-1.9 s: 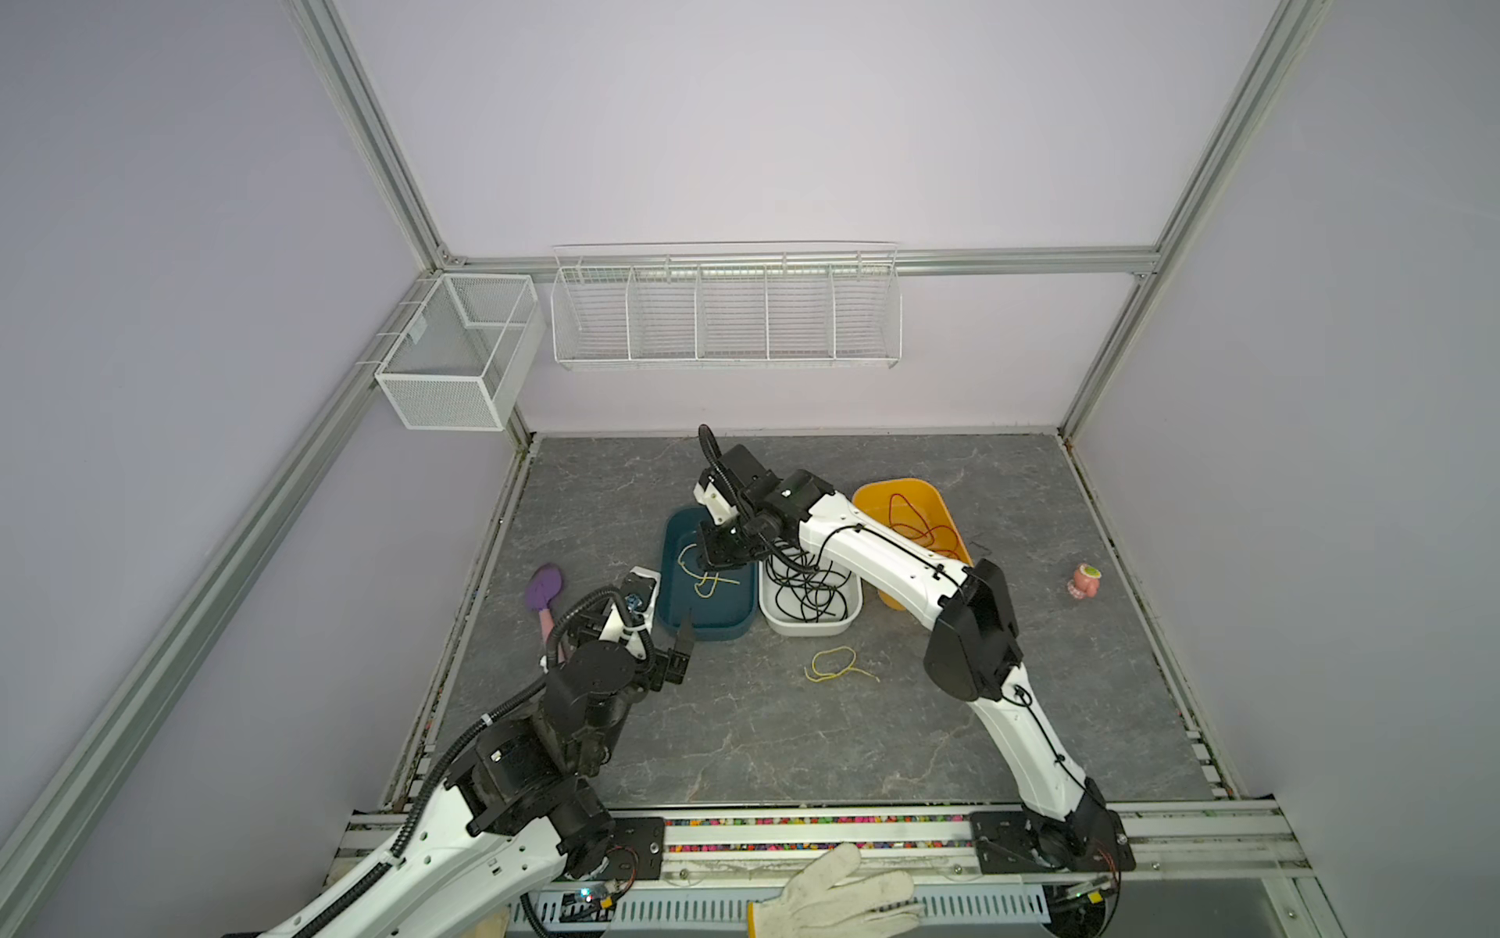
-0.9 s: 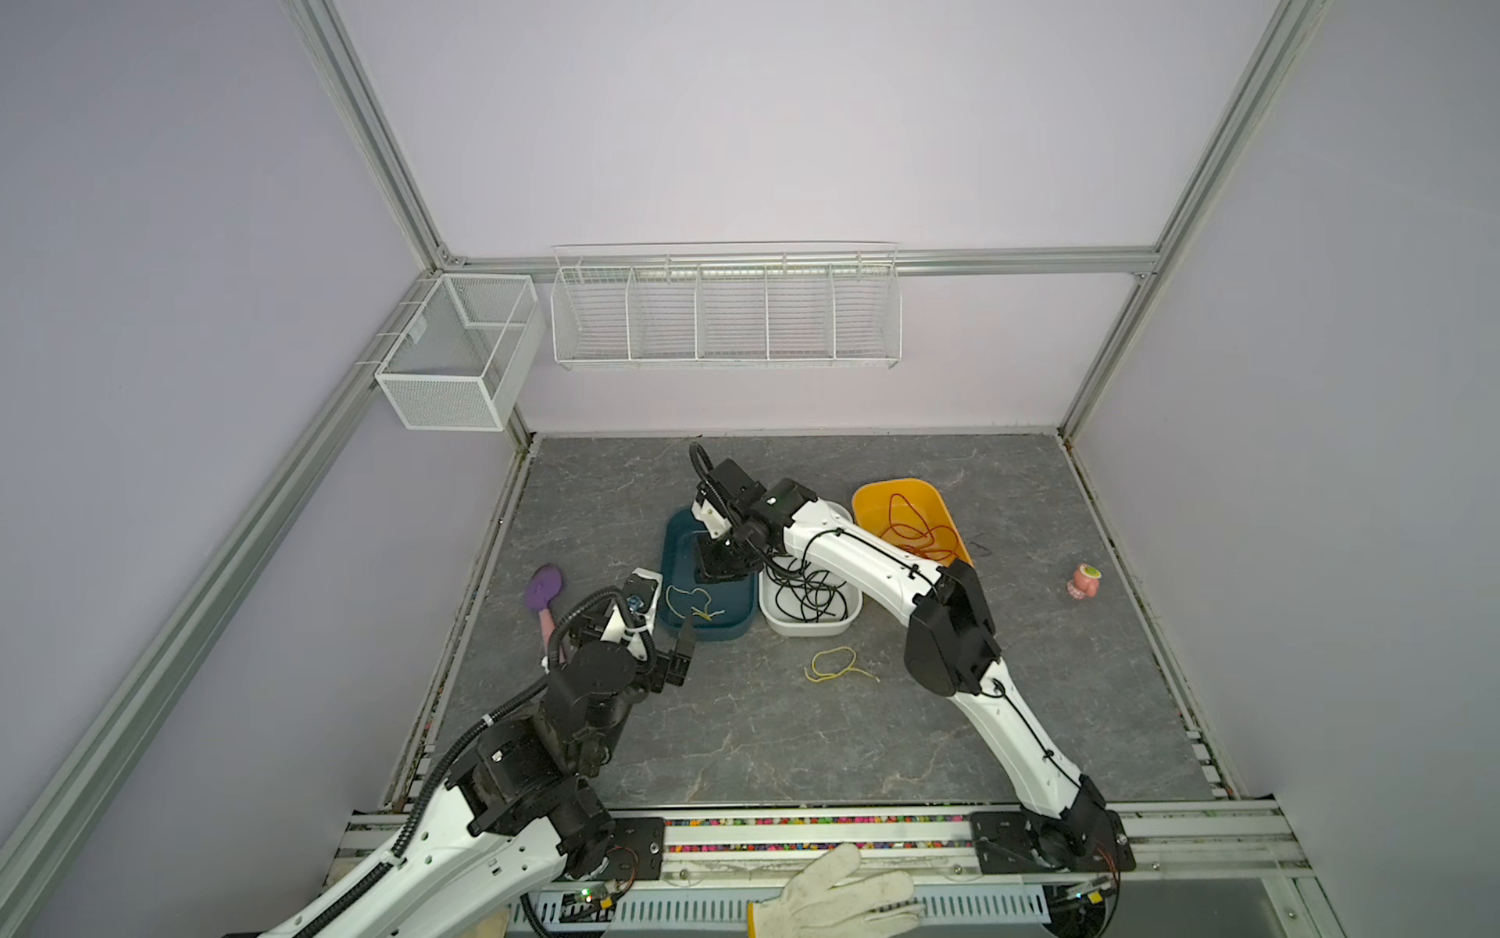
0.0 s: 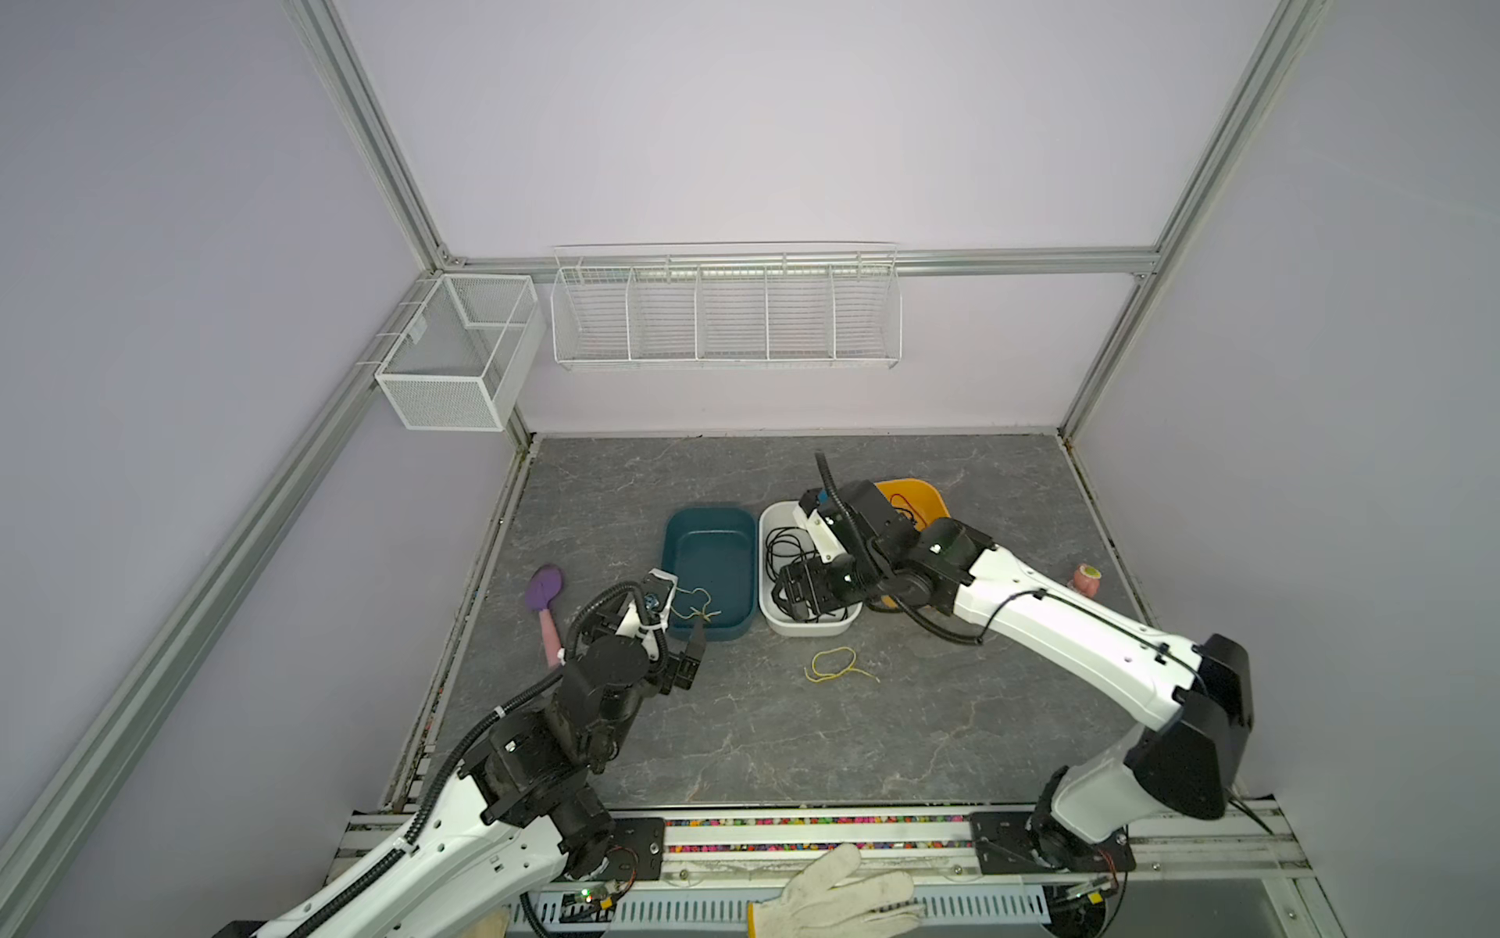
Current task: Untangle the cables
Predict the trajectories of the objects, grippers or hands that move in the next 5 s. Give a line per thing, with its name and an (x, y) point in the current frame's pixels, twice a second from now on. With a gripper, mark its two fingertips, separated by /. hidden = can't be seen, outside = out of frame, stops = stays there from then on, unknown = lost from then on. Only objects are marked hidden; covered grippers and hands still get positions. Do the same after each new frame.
thin yellow cable: (837, 666) (837, 666) (837, 666) (837, 666) (837, 666) (837, 666) (837, 666) (837, 666) (837, 657) (839, 657) (786, 610)
robot's right gripper: (774, 596)/(822, 582) (850, 668)/(901, 653) (851, 688)/(907, 672) (864, 685)/(889, 678) (867, 684)/(882, 680) (867, 684)/(880, 680) (868, 680)/(879, 677) (866, 676)/(875, 674) (869, 675)/(873, 674) (869, 677)/(872, 676) (821, 628)/(824, 627)

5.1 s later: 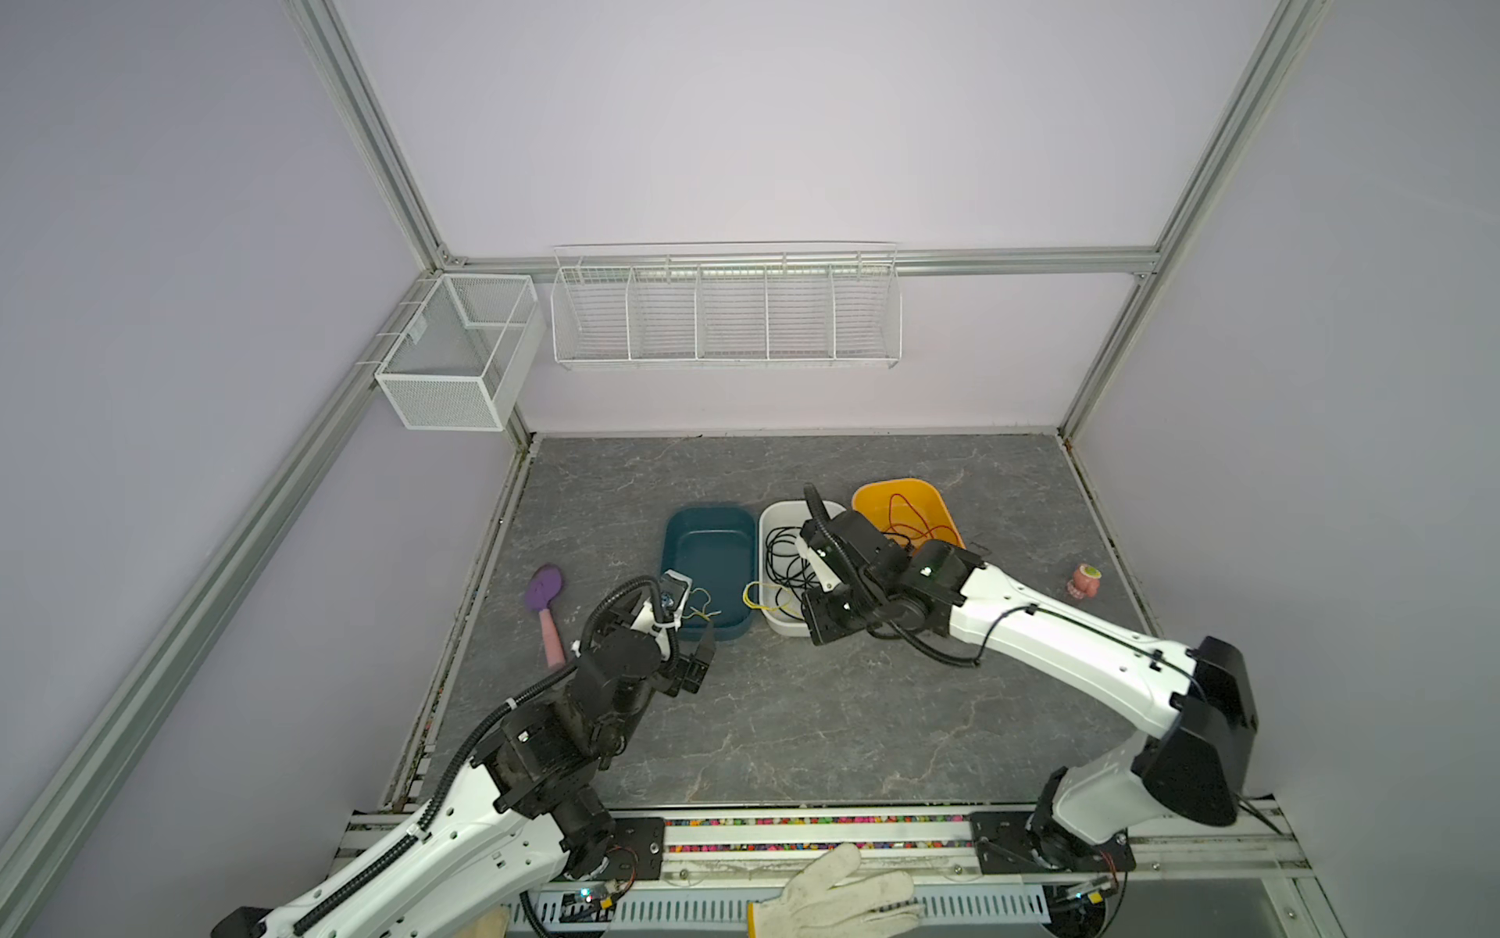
thin yellow cable: (776, 600) (717, 558) (710, 549) (705, 560) (712, 607) (712, 600) stops
robot's left gripper: (643, 594)/(708, 624) (640, 593)/(707, 622) (641, 593)/(708, 623) (642, 593)/(708, 623) (643, 593)/(709, 624) (643, 594)/(709, 624) (645, 594)/(710, 625) (649, 595)/(714, 627) (649, 597)/(714, 626) (621, 594)/(691, 604) (573, 590)/(640, 577)
robot's right gripper: (806, 619)/(809, 618) (752, 577)/(755, 576) (744, 571)/(747, 570) (736, 578)/(739, 577) (733, 581)/(740, 579) (723, 581)/(747, 574) (714, 554)/(766, 537) (786, 517)/(843, 496) (933, 547)/(998, 534) (1012, 598)/(1081, 601) (1014, 599)/(1084, 604)

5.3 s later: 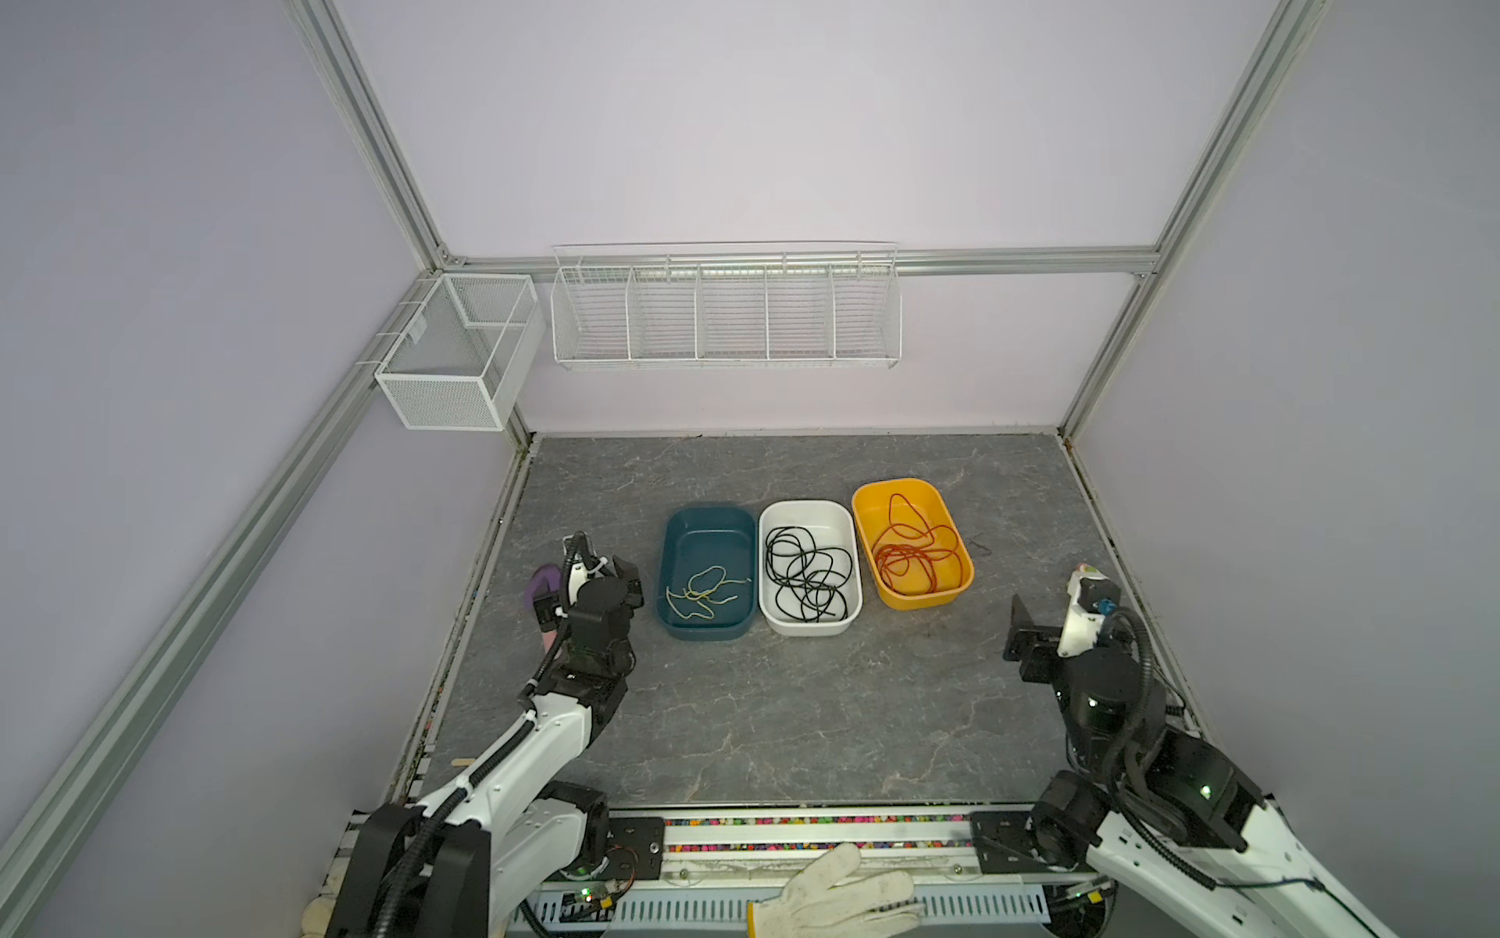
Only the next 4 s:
robot's right gripper: (1015, 598)/(1085, 603) (1015, 596)/(1085, 602) (1021, 565)/(1086, 577) (993, 566)/(1049, 573) (978, 555)/(1031, 556) (977, 556)/(1028, 557) (983, 561)/(1034, 564) (980, 555)/(1030, 556) (973, 555)/(1024, 556)

